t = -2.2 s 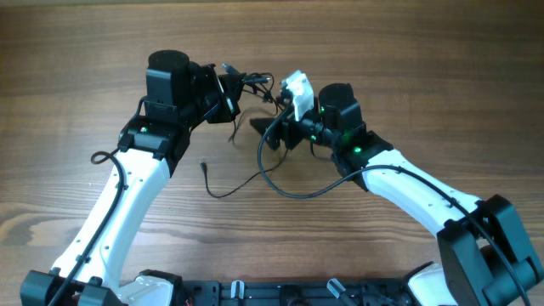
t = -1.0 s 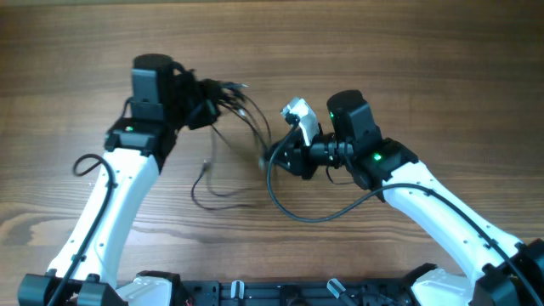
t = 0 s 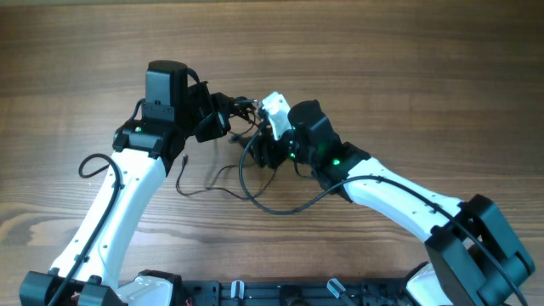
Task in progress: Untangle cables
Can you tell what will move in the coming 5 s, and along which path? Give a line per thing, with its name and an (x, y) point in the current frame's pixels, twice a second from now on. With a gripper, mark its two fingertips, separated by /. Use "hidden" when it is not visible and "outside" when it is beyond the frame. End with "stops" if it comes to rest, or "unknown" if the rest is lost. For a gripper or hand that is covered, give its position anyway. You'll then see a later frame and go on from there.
thin black cable: (231, 146) (242, 148) (267, 141) (261, 150) (260, 153) (268, 153) (270, 153) (270, 154) (257, 152) (256, 149) (286, 147)
thick black USB cable: (242, 116) (248, 116) (258, 121) (259, 121) (262, 122) (264, 126) (266, 126) (266, 127) (257, 122) (262, 125) (284, 149)
long black USB cable: (243, 139) (252, 138) (277, 136) (272, 138) (271, 139) (276, 140) (277, 141) (277, 142) (267, 141) (271, 138) (289, 150)
robot's left gripper: (232, 102)/(232, 102) (236, 103)/(236, 102) (241, 108)/(241, 108) (244, 110)/(244, 110) (247, 111)/(247, 110) (250, 118)/(249, 118) (252, 120)/(252, 119) (256, 121)/(256, 121) (245, 106)/(245, 106) (249, 111)/(249, 111) (278, 145)/(303, 135)
robot's right gripper: (242, 140)/(261, 125) (253, 120)/(275, 106) (302, 96)/(326, 90) (301, 119)/(317, 107) (264, 150)/(271, 143) (273, 127)/(283, 121) (266, 132)/(282, 117) (265, 144)/(265, 143) (283, 183)/(296, 174) (302, 118)/(321, 117) (338, 114)/(365, 123)

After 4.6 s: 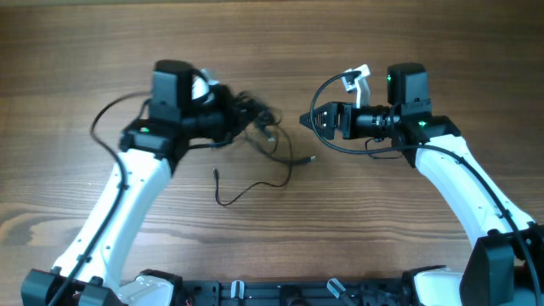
thin black cable: (257, 149) (293, 146) (282, 140) (282, 140) (282, 140) (282, 140) (284, 141) (279, 137) (266, 126) (261, 125) (247, 120)
thick black USB cable: (264, 126) (289, 155) (279, 157) (279, 157) (279, 157) (279, 157) (281, 157) (280, 144) (273, 116) (284, 123) (295, 130)
long black USB cable: (272, 138) (293, 153) (301, 162) (301, 162) (301, 162) (301, 162) (302, 162) (295, 150) (277, 125) (297, 131) (324, 141)
robot's left gripper: (261, 108)/(261, 108) (249, 159)/(285, 143) (241, 147)/(263, 131) (258, 148)/(277, 147) (265, 158)/(278, 159) (265, 150)/(273, 152) (274, 158)/(280, 160) (267, 131)/(268, 131) (259, 117)/(259, 117) (263, 136)/(263, 136) (184, 106)/(184, 106)
robot's right gripper: (302, 119)/(322, 119) (357, 115)/(386, 129) (374, 119)/(406, 139) (374, 123)/(404, 145) (375, 120)/(403, 145) (375, 118)/(403, 143) (373, 120)/(401, 146) (344, 130)/(370, 147) (282, 141)/(305, 137) (331, 128)/(331, 128) (385, 131)/(386, 131)

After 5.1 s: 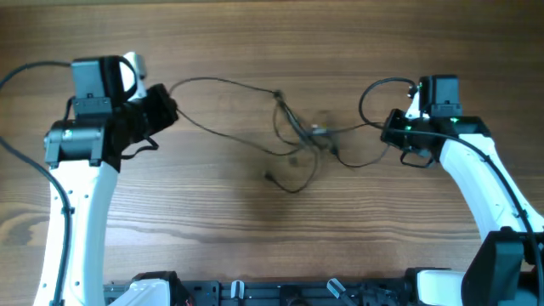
thin black cable: (245, 119) (248, 123) (246, 121) (221, 161) (208, 183) (208, 183) (208, 183) (208, 183) (203, 157) (169, 102) (154, 114)
thick black USB cable: (298, 132) (264, 132) (262, 132) (252, 151) (250, 160) (250, 160) (250, 160) (250, 160) (262, 146) (275, 128) (270, 138)
long black USB cable: (330, 143) (296, 140) (291, 139) (290, 163) (294, 177) (294, 177) (294, 177) (294, 177) (309, 167) (343, 146) (373, 159)
robot's left gripper: (173, 104)/(173, 104) (209, 85)/(210, 85) (211, 74)/(211, 74) (125, 59)/(125, 59) (115, 71)/(127, 57) (203, 129)/(216, 109) (202, 133)/(202, 133) (202, 132)/(202, 132) (178, 99)/(178, 99) (94, 22)/(94, 22) (29, 39)/(29, 39)
robot's right gripper: (388, 133)/(390, 135) (334, 114)/(363, 117) (244, 123)/(270, 123) (339, 131)/(339, 132) (373, 117)/(393, 127) (338, 125)/(362, 131) (294, 139)/(325, 140) (225, 170)/(245, 164) (304, 148)/(305, 148) (423, 147)/(423, 147) (442, 146)/(462, 165)

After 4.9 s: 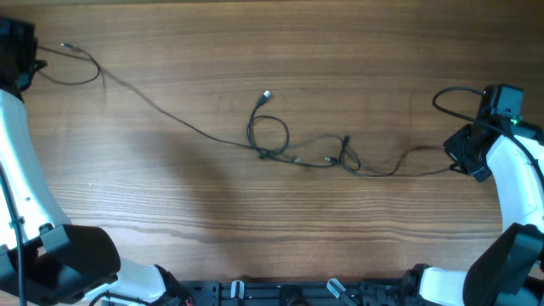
thin black cable: (149, 110) (176, 130) (204, 149) (217, 163) (217, 163) (208, 119) (142, 108) (76, 98) (74, 91) (51, 105) (56, 106)
thick black USB cable: (270, 138) (271, 139) (272, 140) (274, 140) (277, 140) (418, 143) (370, 139) (321, 136) (314, 143) stops
long black USB cable: (374, 160) (370, 156) (366, 151) (366, 151) (366, 151) (438, 153) (405, 148) (372, 143) (367, 147) stops
robot's left gripper: (26, 38)/(26, 38) (119, 17)/(119, 17) (151, 86)/(151, 86) (190, 138)/(190, 138) (189, 139)/(189, 139) (103, 113)/(103, 113) outside (10, 85)/(10, 85) (33, 27)/(33, 27) outside (34, 43)/(34, 43)
robot's right gripper: (459, 157)/(464, 162) (352, 129)/(384, 139) (261, 131)/(280, 124) (241, 140)/(265, 130) (259, 129)/(260, 129) (428, 94)/(428, 94) (419, 96)/(419, 96) (320, 75)/(320, 75) (326, 132)/(363, 143) (319, 126)/(356, 137) (308, 128)/(345, 137)

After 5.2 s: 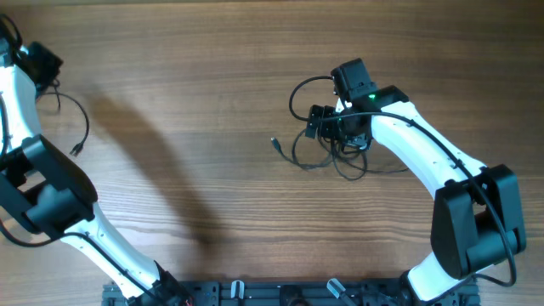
thin black cable: (58, 106) (70, 120) (68, 117) (62, 110) (51, 102) (40, 93) stops
robot's left gripper: (49, 78)/(53, 73) (36, 111)/(54, 71) (108, 152)/(109, 150) (110, 178)/(110, 178) (65, 150)/(65, 150) (34, 153)/(38, 129) (99, 95)/(106, 51) (259, 104)/(297, 118) (303, 139)/(329, 164) (318, 150)/(333, 163) (308, 160)/(308, 160)
robot's right gripper: (309, 131)/(346, 140) (312, 121)/(352, 129) (317, 116)/(358, 122) (322, 118)/(364, 125) (322, 119)/(365, 126) (321, 114)/(363, 121) (398, 89)/(440, 113) (429, 98)/(473, 127) (473, 105)/(515, 141) (473, 107)/(513, 144) (433, 112)/(468, 146)

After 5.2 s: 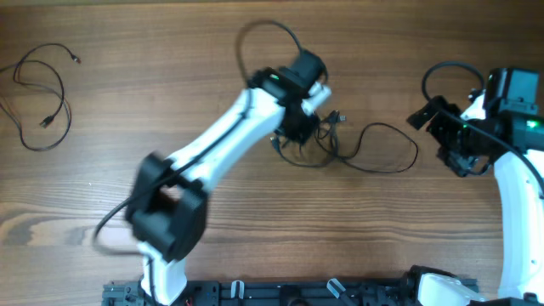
thick black USB cable: (309, 140) (288, 136) (267, 132) (250, 130) (249, 136) (245, 141) (243, 144) (243, 145) stops
long black USB cable: (361, 146) (340, 141) (319, 136) (303, 132) (303, 134) (303, 136) stops
robot's left gripper: (301, 132)/(301, 132) (264, 83)/(264, 83) (222, 76)/(222, 75) (228, 84)/(228, 84) (224, 99)/(224, 99) (209, 121)/(209, 121) (207, 121)/(207, 121) (208, 119)/(208, 119) (204, 118)/(204, 118) (204, 129)/(204, 129) (214, 130)/(214, 130)
robot's right gripper: (408, 119)/(437, 152) (353, 129)/(381, 153) (335, 126)/(363, 151) (336, 125)/(363, 153) (337, 124)/(363, 153) (338, 124)/(365, 153) (338, 123)/(365, 152) (335, 127)/(360, 158) (308, 140)/(338, 166) (301, 145)/(334, 167) (301, 145)/(334, 167)

